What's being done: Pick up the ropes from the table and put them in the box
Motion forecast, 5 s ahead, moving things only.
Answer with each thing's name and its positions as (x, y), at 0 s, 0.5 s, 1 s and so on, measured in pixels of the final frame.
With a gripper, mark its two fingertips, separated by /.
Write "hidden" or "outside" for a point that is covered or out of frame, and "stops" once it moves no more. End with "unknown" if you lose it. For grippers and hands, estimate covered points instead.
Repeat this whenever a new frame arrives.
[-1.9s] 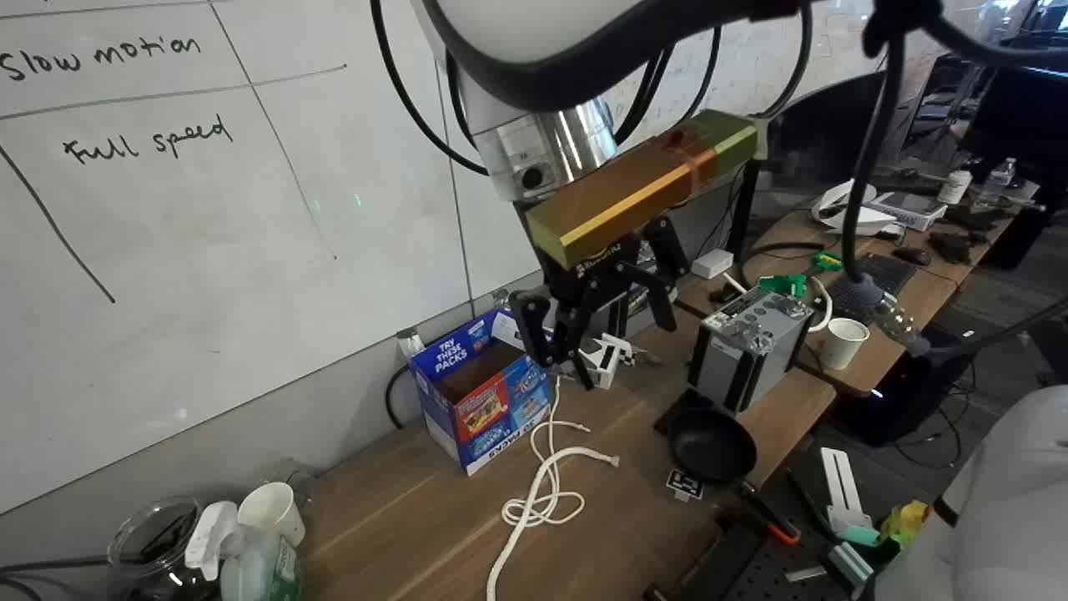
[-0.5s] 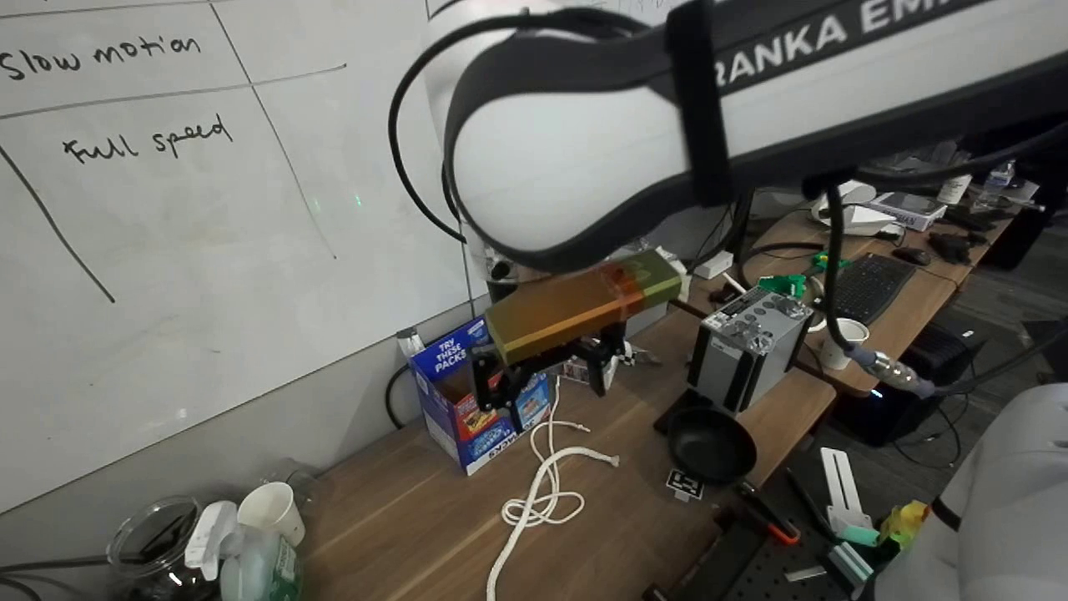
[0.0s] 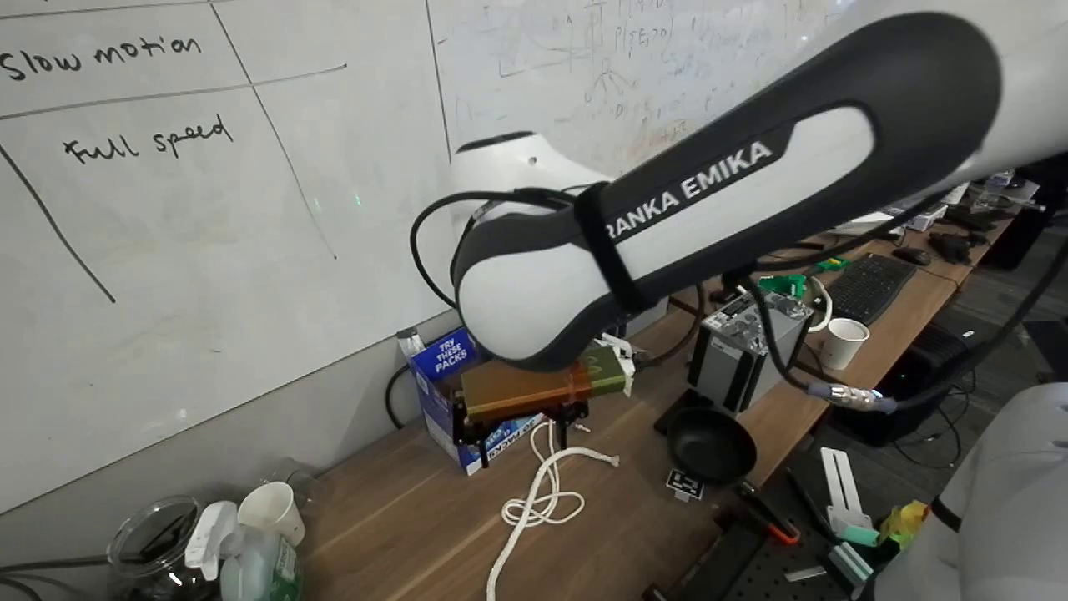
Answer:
gripper: (560, 441)/(490, 458) (538, 475)/(475, 480) (539, 503)/(483, 505) (529, 504)/(478, 506) (530, 524)/(482, 525) (533, 534)/(487, 532) (532, 531)/(487, 527) (531, 529)/(486, 525) (516, 529)/(494, 527) (506, 528)/(500, 527) (512, 518)/(505, 517)

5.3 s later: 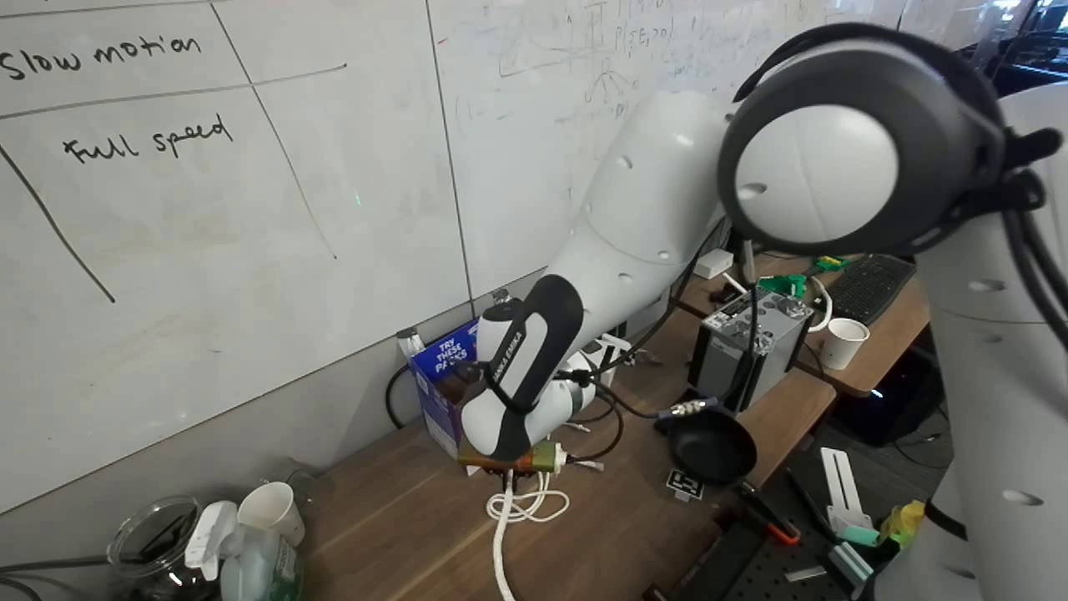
thick white rope: (521, 502) (521, 445) (508, 373) (486, 339) (476, 340) (477, 359) (479, 377) (483, 415) (484, 424) stops
gripper: (515, 487)/(508, 486) (513, 402)/(505, 402) (499, 316)/(491, 316) (475, 290)/(468, 290) (464, 285)/(457, 285) (467, 296)/(461, 296) (472, 321)/(466, 321) (482, 328)/(454, 327) (491, 325)/(446, 325) (501, 340)/(449, 346) (509, 387)/(457, 401)

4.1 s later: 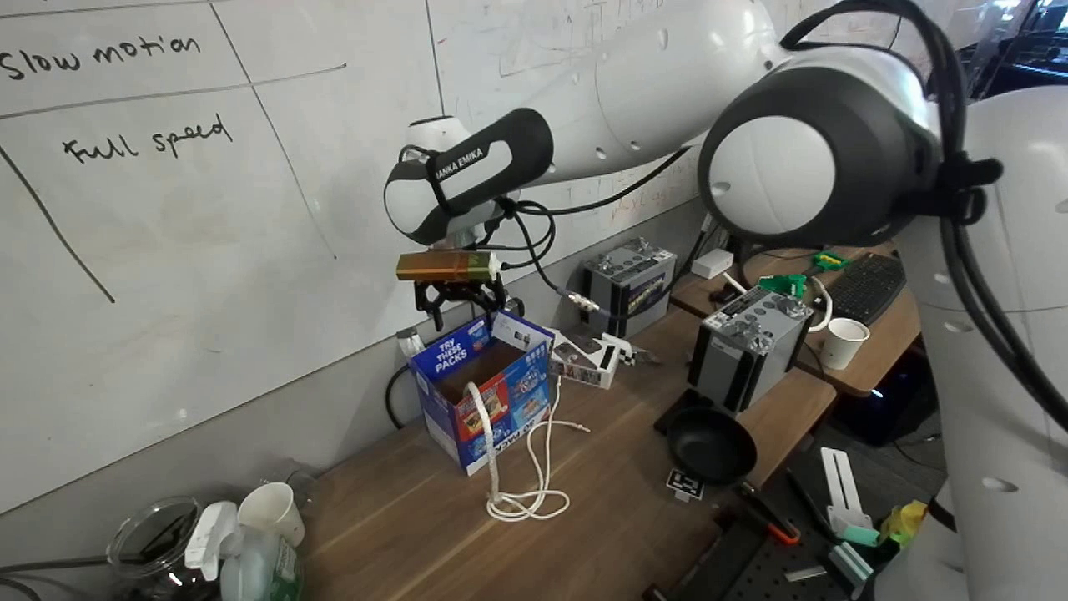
thick white rope: (484, 424) (484, 424) (484, 424) (484, 424) (485, 424) (485, 424) (487, 421) (483, 388) (478, 355) (476, 329) (471, 333)
gripper: (491, 326)/(445, 327) (505, 351)/(452, 360) (509, 395)/(458, 410) (506, 407)/(459, 424) (507, 412)/(462, 430) (496, 420)/(473, 429) (490, 425)/(484, 427) (489, 377)/(483, 379) (482, 318)/(475, 319) (474, 288)/(467, 288) (467, 292)/(461, 292)

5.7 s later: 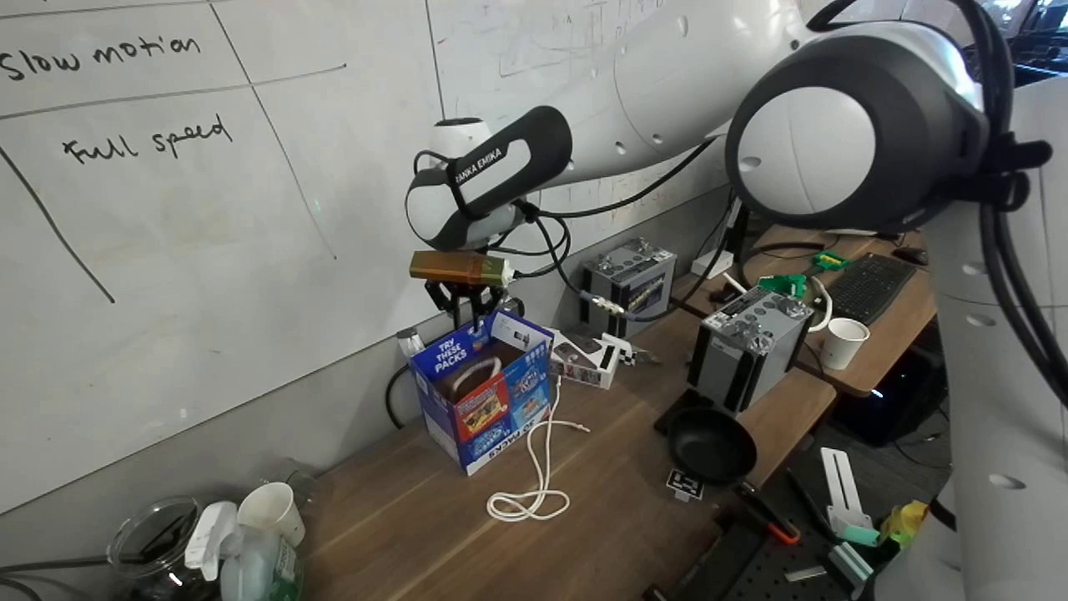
thick white rope: (474, 381) (481, 409) hidden hidden hidden hidden hidden hidden hidden hidden hidden
gripper: (477, 327)/(461, 326) (499, 335)/(457, 334) (517, 345)/(466, 349) (531, 389)/(478, 399) (532, 454)/(479, 459) (534, 494)/(483, 488) (530, 507)/(487, 492) (534, 511)/(497, 490) (538, 511)/(505, 488) stops

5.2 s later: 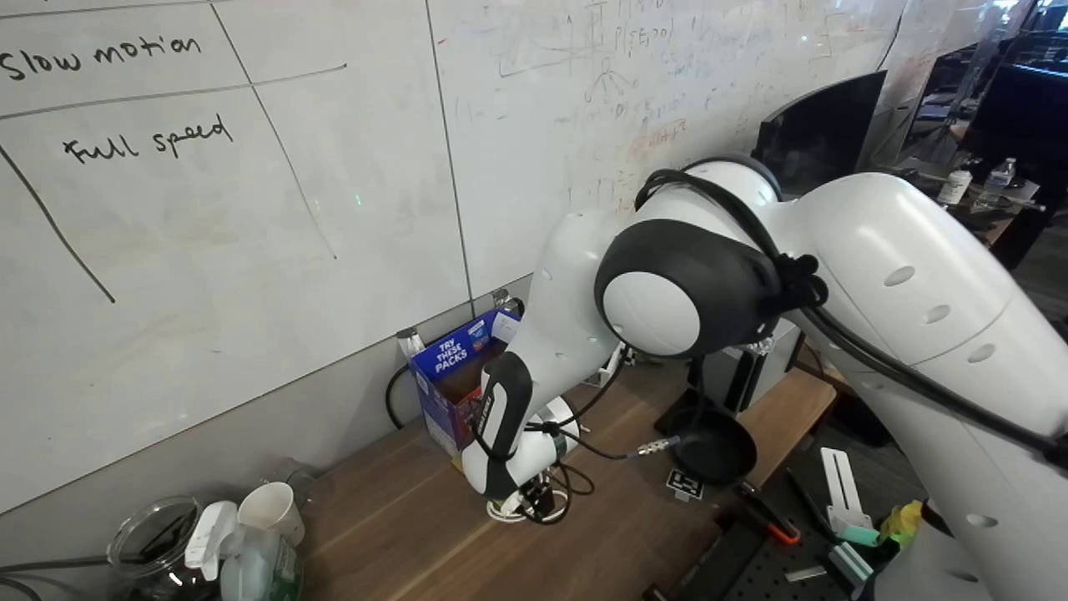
thin white cord: (534, 476) (532, 479) (532, 479) (532, 479) (532, 479) (532, 479) (532, 479) (531, 479) (530, 473) (532, 450) (534, 428)
gripper: (540, 517)/(509, 491) (535, 524)/(505, 498) (533, 526)/(504, 499) (532, 527)/(503, 501) (532, 527)/(503, 500) (534, 523)/(505, 495) (538, 524)/(509, 495) (530, 517)/(511, 498) (521, 509)/(518, 506) (532, 499)/(528, 495) (537, 448)/(532, 444)

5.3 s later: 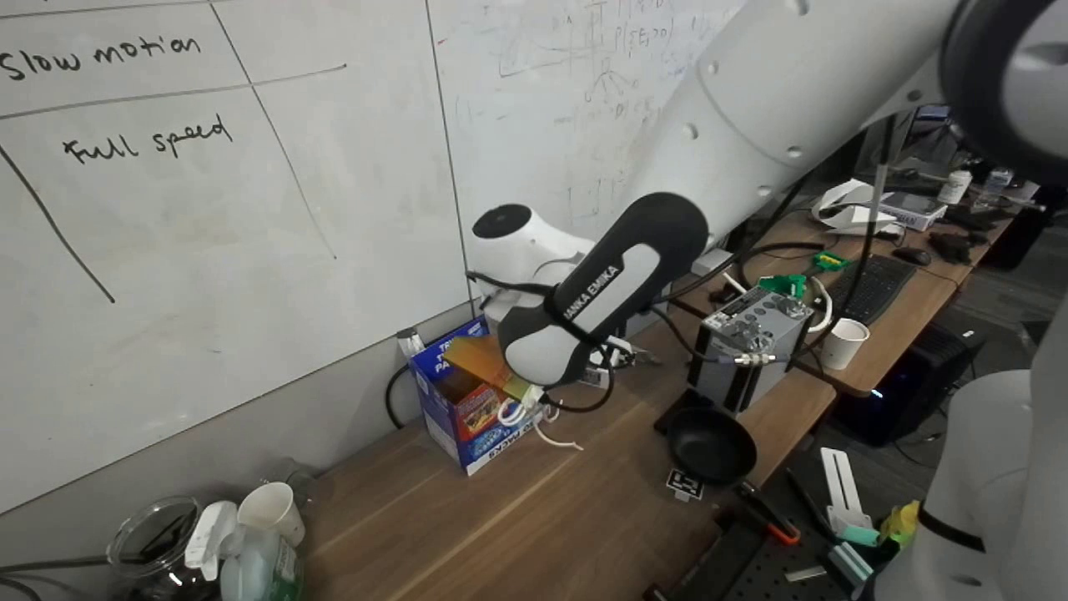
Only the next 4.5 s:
thin white cord: (536, 412) (513, 357) (495, 326) (490, 332) (492, 357) (495, 378) (500, 387) (507, 398) stops
gripper: (534, 394)/(529, 391) (512, 313)/(506, 310) (485, 267)/(480, 265) (468, 273)/(464, 271) (463, 326)/(459, 325) (473, 366)/(469, 365) (484, 368)/(469, 364) (494, 364)/(459, 354) (505, 352)/(464, 345) (531, 360)/(484, 365)

